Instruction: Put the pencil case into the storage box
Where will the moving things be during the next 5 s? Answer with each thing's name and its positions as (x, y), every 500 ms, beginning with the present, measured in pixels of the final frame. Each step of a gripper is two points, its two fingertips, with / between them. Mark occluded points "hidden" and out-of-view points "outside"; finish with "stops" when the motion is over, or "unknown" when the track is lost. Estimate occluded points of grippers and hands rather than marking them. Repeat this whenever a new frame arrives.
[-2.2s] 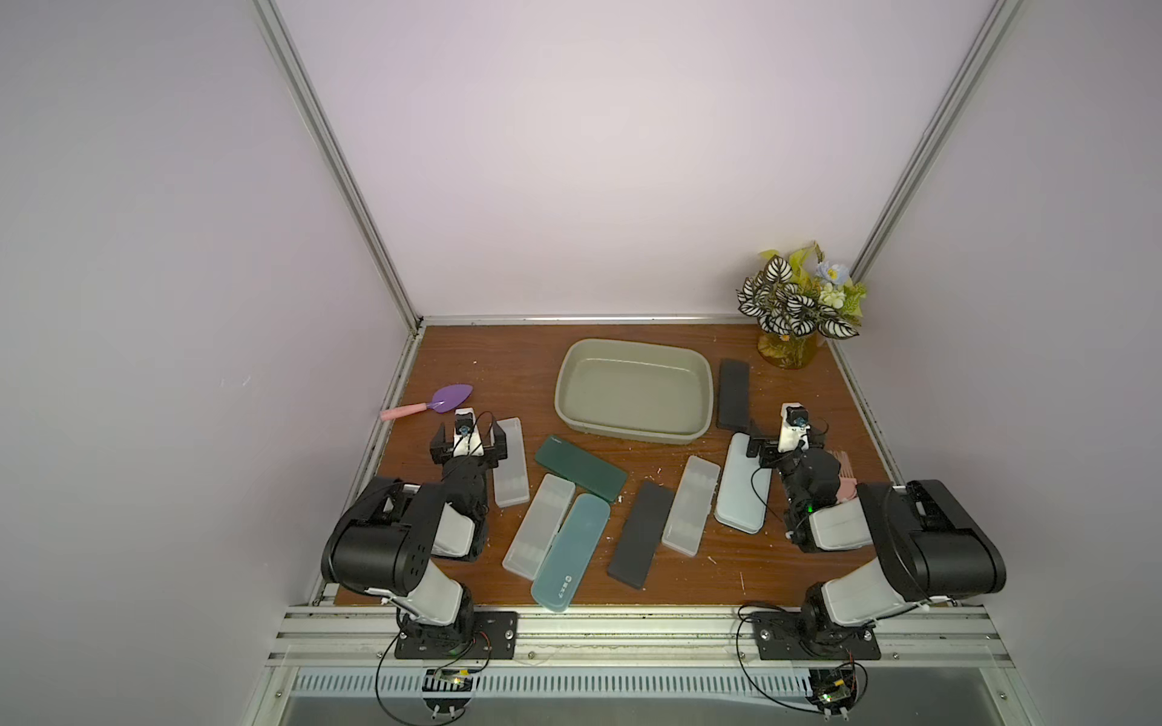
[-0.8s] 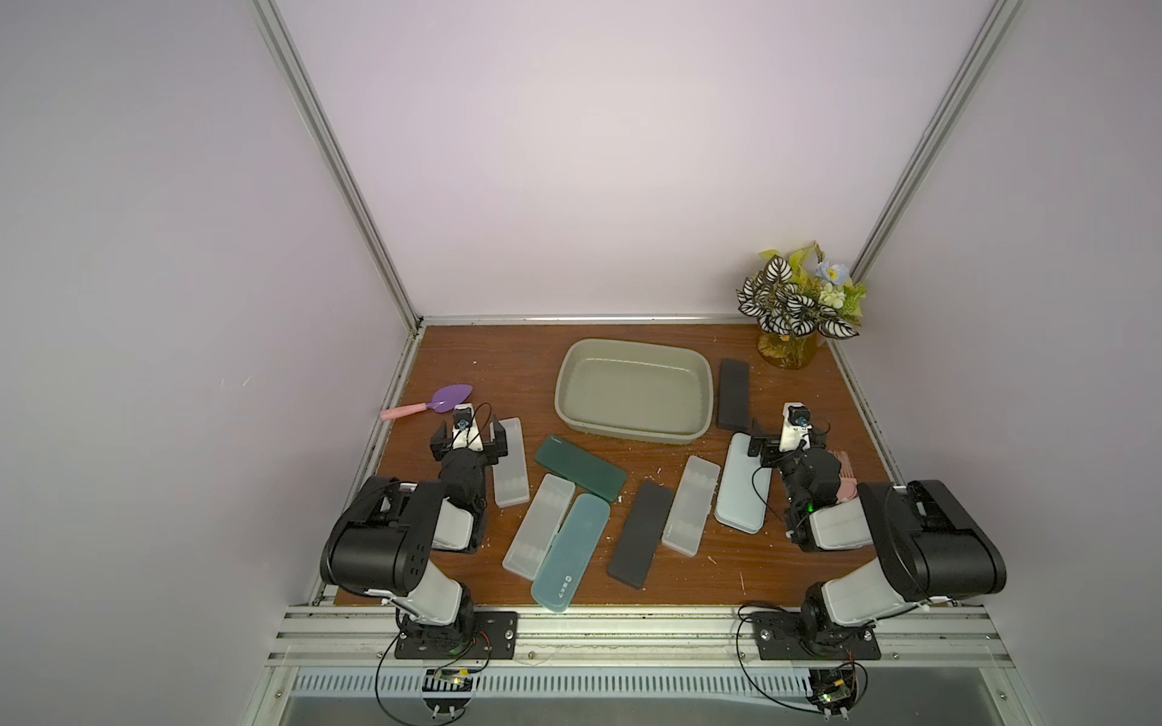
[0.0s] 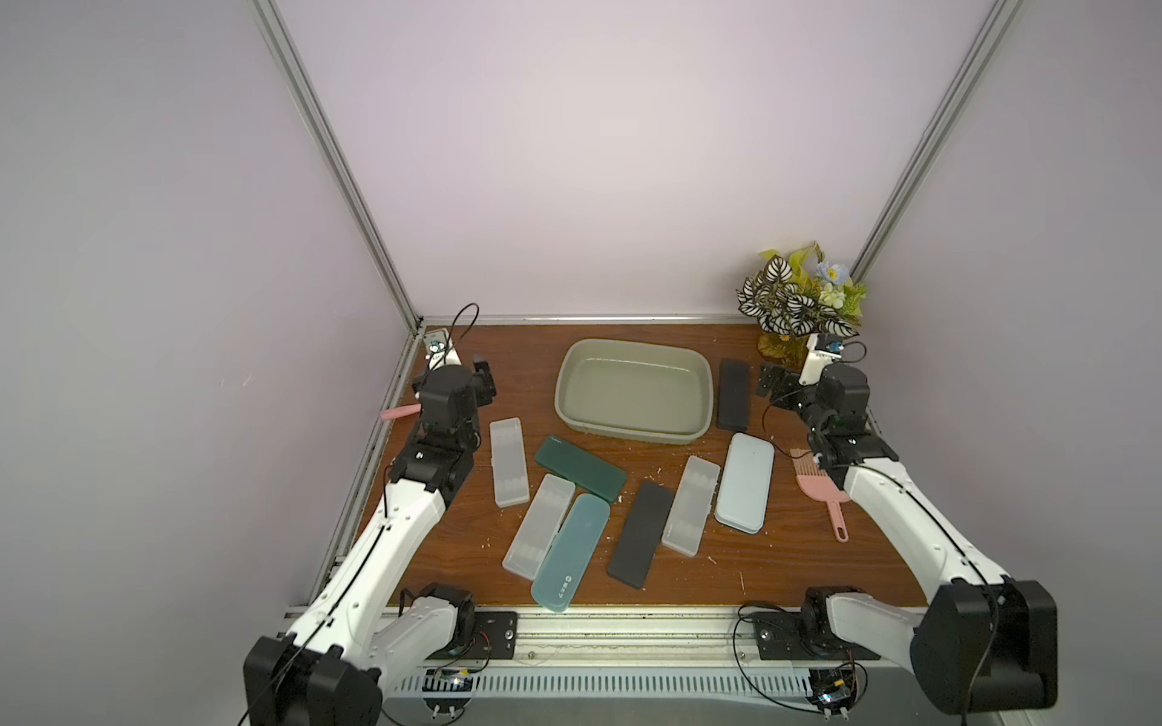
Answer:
translucent white pencil case: (510, 461) (510, 461) (510, 461) (510, 461) (510, 461) (509, 461) (505, 463) (511, 418) (538, 381) (594, 371) (593, 380)
robot's left gripper: (433, 368)/(473, 357) (452, 411)/(488, 395) (481, 445)/(520, 431) (479, 468)/(521, 456) (485, 474)/(528, 465) (485, 478)/(527, 472) (494, 476)/(522, 473) (493, 456)/(522, 453) (549, 359)/(578, 360) (588, 376)/(613, 381) (583, 388)/(607, 394)
robot's right gripper: (761, 364)/(804, 374) (732, 399)/(771, 410) (719, 416)/(756, 425) (710, 422)/(747, 430) (707, 427)/(743, 435) (706, 429)/(743, 437) (705, 430)/(741, 438) (704, 430)/(741, 438) (704, 431)/(740, 438) (703, 433)/(740, 439) (703, 441)/(739, 447)

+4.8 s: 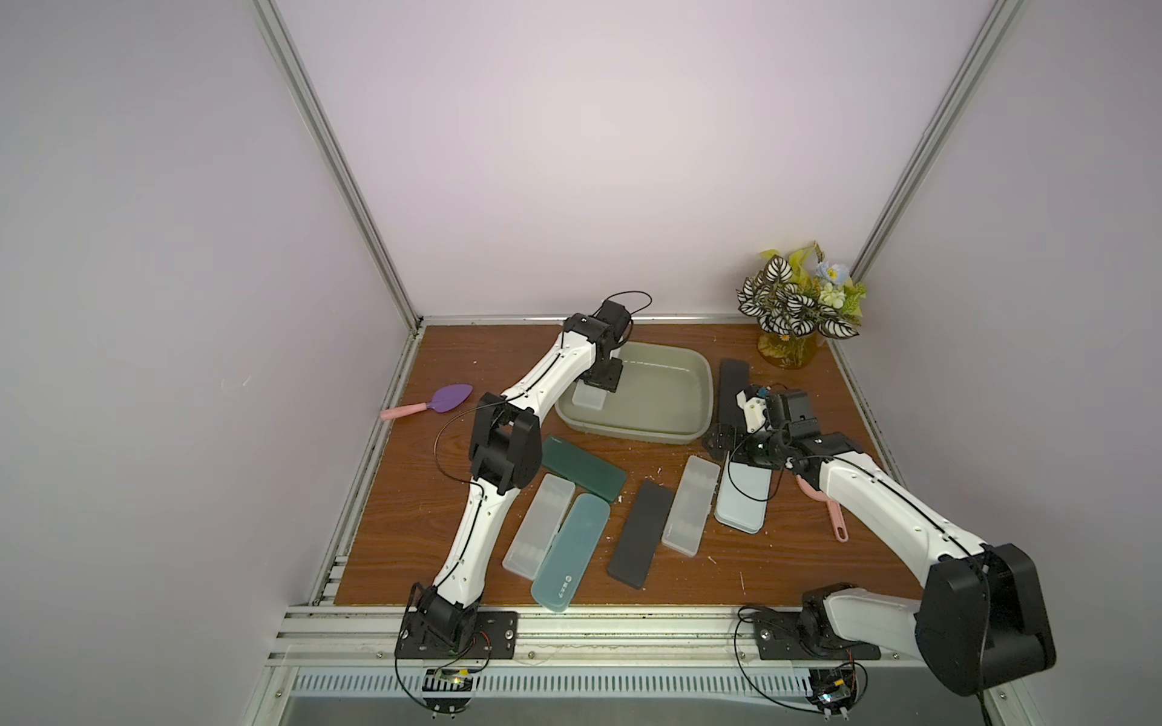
robot's left gripper: (584, 379)/(609, 384) (581, 394)/(605, 400) (574, 400)/(604, 406) (571, 378)/(607, 385) (543, 372)/(586, 377) (512, 383)/(557, 386) (506, 395)/(551, 398) stops
robot's right gripper: (703, 441)/(739, 447) (703, 441)/(739, 447) (703, 441)/(739, 448) (707, 444)/(745, 451) (719, 444)/(760, 453) (728, 402)/(768, 413) (722, 384)/(759, 395) (719, 397)/(757, 408) (717, 407)/(753, 416) (720, 409)/(748, 414) (730, 399)/(761, 405)

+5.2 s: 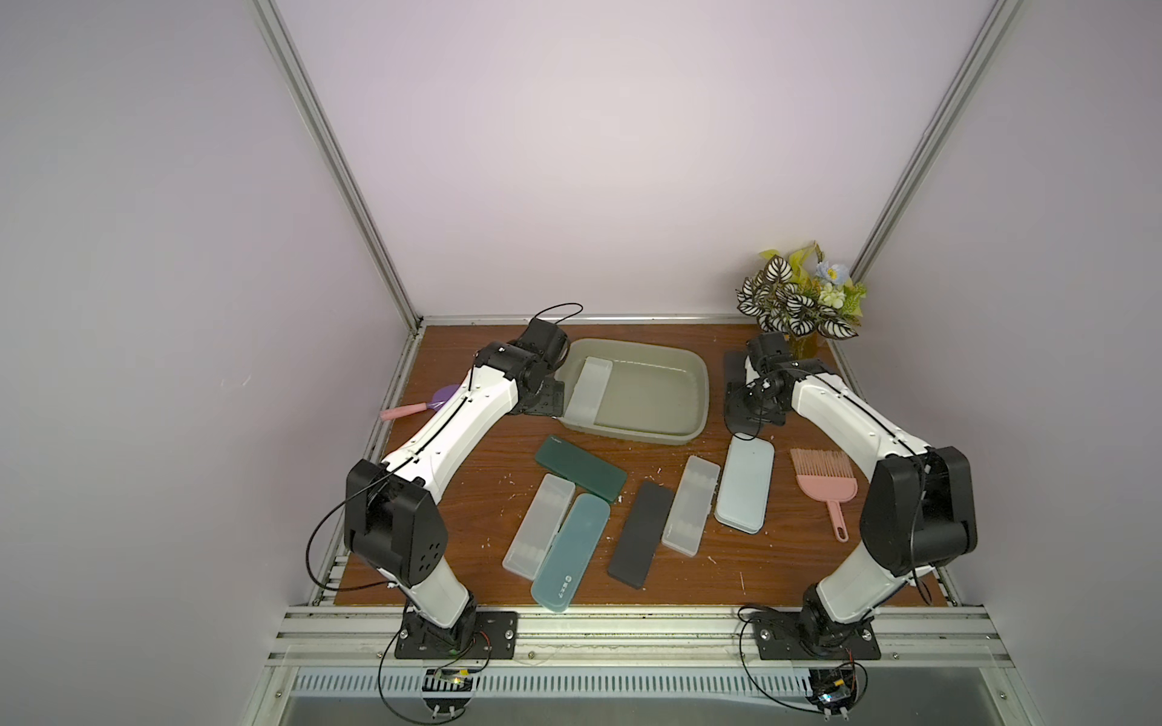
black pencil case: (739, 390) (685, 382) (672, 388) (676, 389) stops
robot's left gripper: (503, 402)/(549, 403) (501, 402)/(548, 402) (496, 401)/(543, 400) (494, 408)/(541, 407) (493, 407)/(540, 407) (492, 409)/(539, 408) (493, 410)/(540, 409) (513, 461)/(558, 463) (515, 504)/(562, 507) (521, 507)/(567, 512) (527, 507)/(568, 513)
robot's right gripper: (725, 407)/(756, 413) (671, 392)/(701, 395) (658, 406)/(686, 412) (667, 409)/(694, 416) (665, 400)/(693, 404) (673, 400)/(709, 402) (680, 382)/(720, 383) (704, 399)/(748, 402) (708, 425)/(752, 428) stops

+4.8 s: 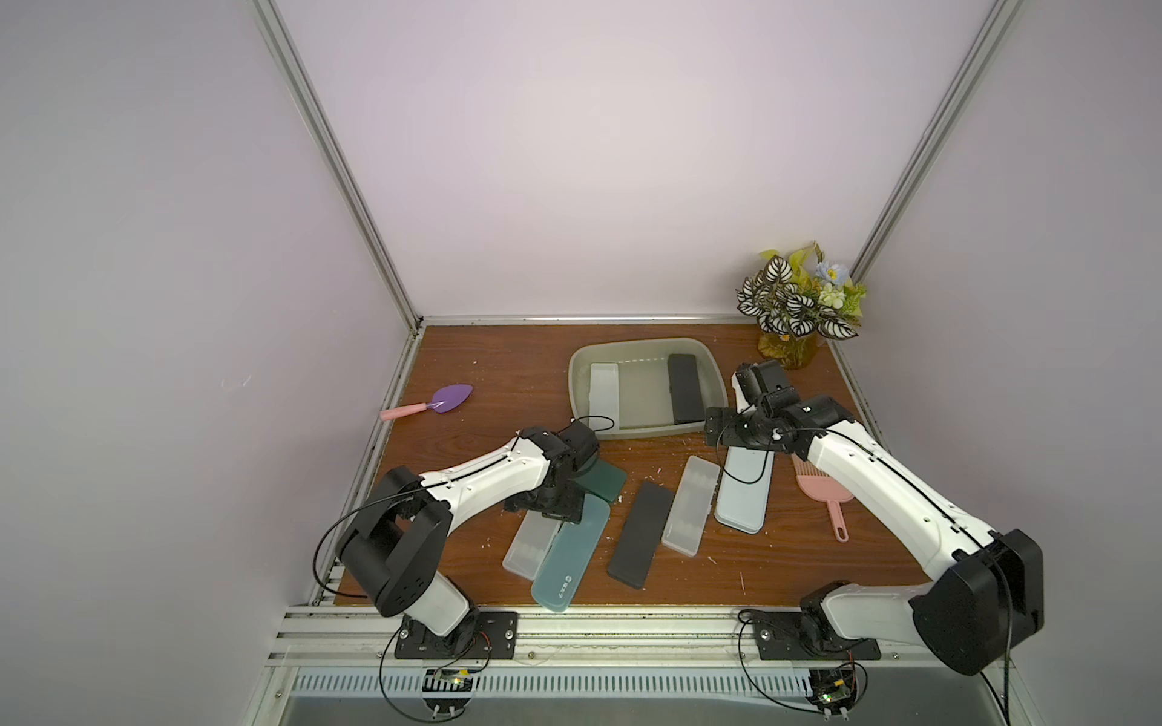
translucent white pencil case: (539, 526) (536, 526) (537, 525) (536, 501) (585, 388) (624, 375) (638, 384) (637, 392) stops
robot's left gripper: (523, 508)/(569, 515) (524, 507)/(561, 512) (530, 510)/(559, 514) (525, 485)/(555, 488) (574, 372)/(603, 373) (621, 354)/(646, 353) (630, 371)/(654, 371) (629, 384)/(653, 384) (618, 388)/(650, 389) (632, 352)/(659, 353) (660, 384)/(660, 384)

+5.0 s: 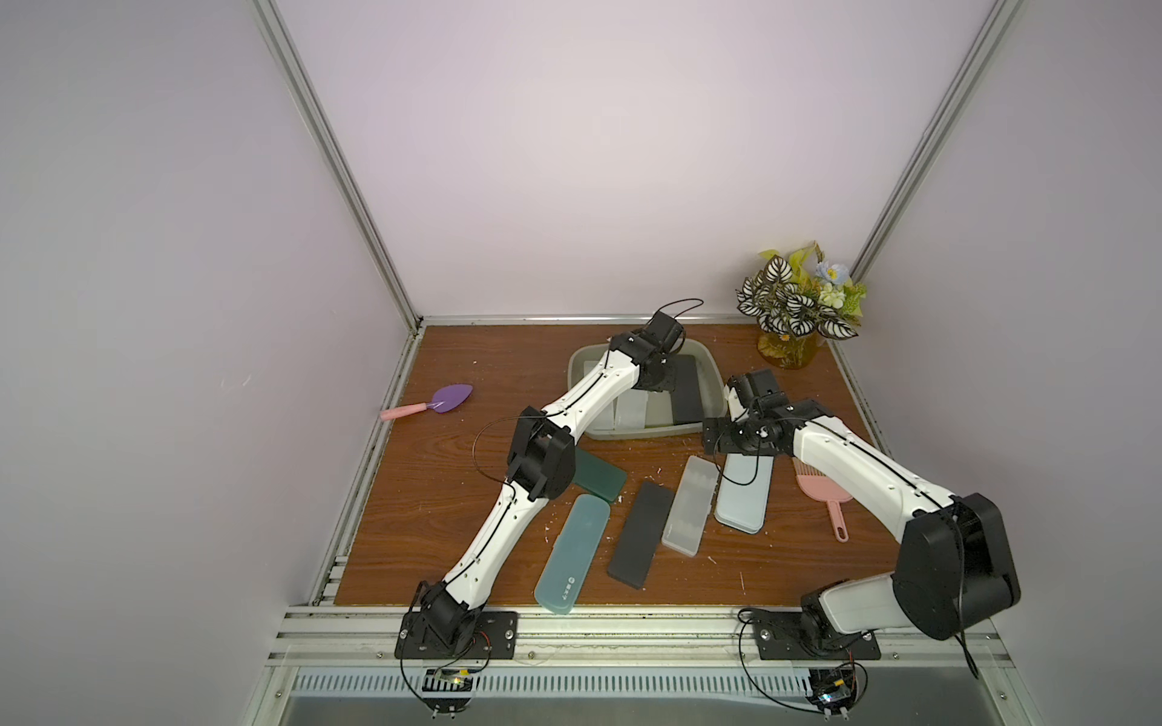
translucent white pencil case: (692, 505) (692, 505) (692, 505) (692, 505) (692, 505) (692, 505) (692, 505) (697, 505) (698, 498) (689, 431) (670, 371)
robot's left gripper: (660, 381)/(660, 381) (659, 389)/(659, 389) (647, 392)/(647, 392) (635, 377)/(659, 378) (612, 356)/(648, 357) (554, 390)/(591, 389) (551, 394)/(589, 393) (551, 394)/(589, 393) (551, 394)/(589, 393) (550, 396)/(588, 395) (534, 398)/(574, 395)
robot's right gripper: (703, 440)/(745, 441) (703, 440)/(745, 441) (703, 440)/(745, 441) (700, 441)/(741, 444) (673, 486)/(714, 494) (669, 498)/(710, 513) (672, 503)/(715, 518) (678, 504)/(718, 516) (680, 502)/(711, 509) (670, 437)/(703, 440) (654, 364)/(682, 365)

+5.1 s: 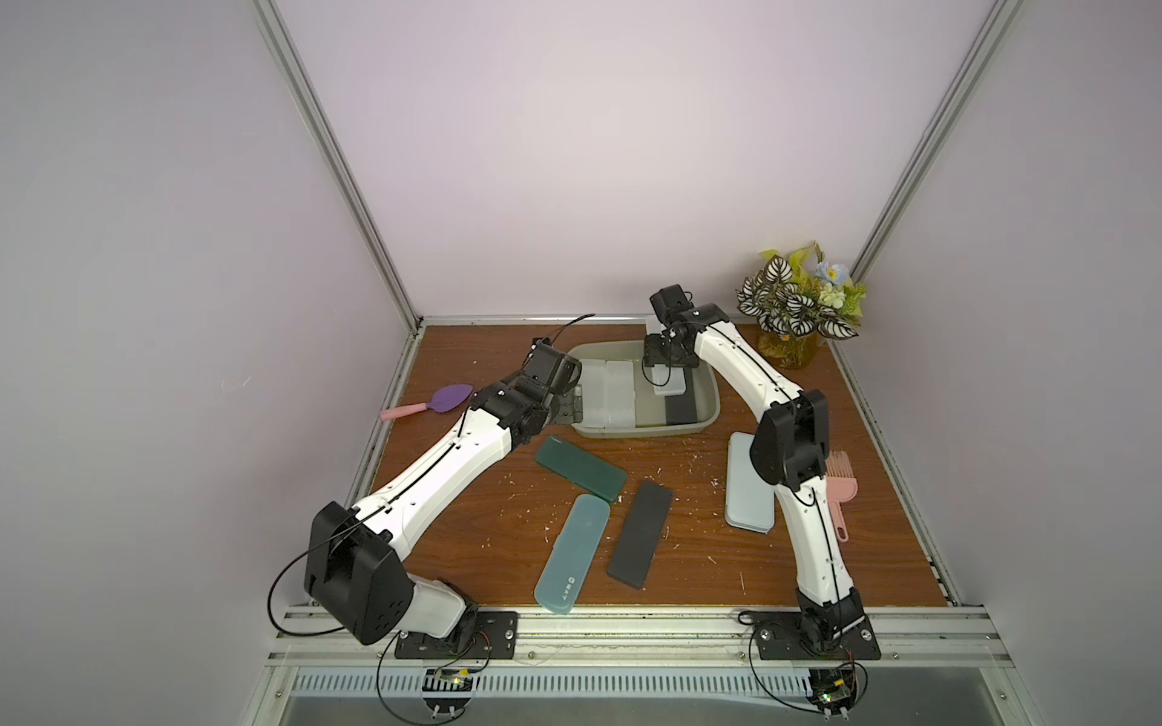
translucent white pencil case: (665, 356) (652, 365) (648, 372) (650, 388) stops
robot's left gripper: (532, 401)/(572, 398) (531, 403)/(571, 399) (531, 407)/(571, 403) (530, 407)/(570, 404) (530, 407)/(571, 404) (529, 415)/(568, 411) (546, 495)/(588, 497) (549, 546)/(596, 555) (544, 559)/(590, 568) (554, 566)/(591, 573) (557, 560)/(591, 564)
robot's right gripper: (650, 358)/(677, 358) (639, 372)/(665, 371) (633, 377)/(659, 379) (636, 390)/(663, 393) (632, 383)/(665, 386) (643, 347)/(681, 350) (677, 420)/(715, 424) (685, 434)/(724, 438) stops

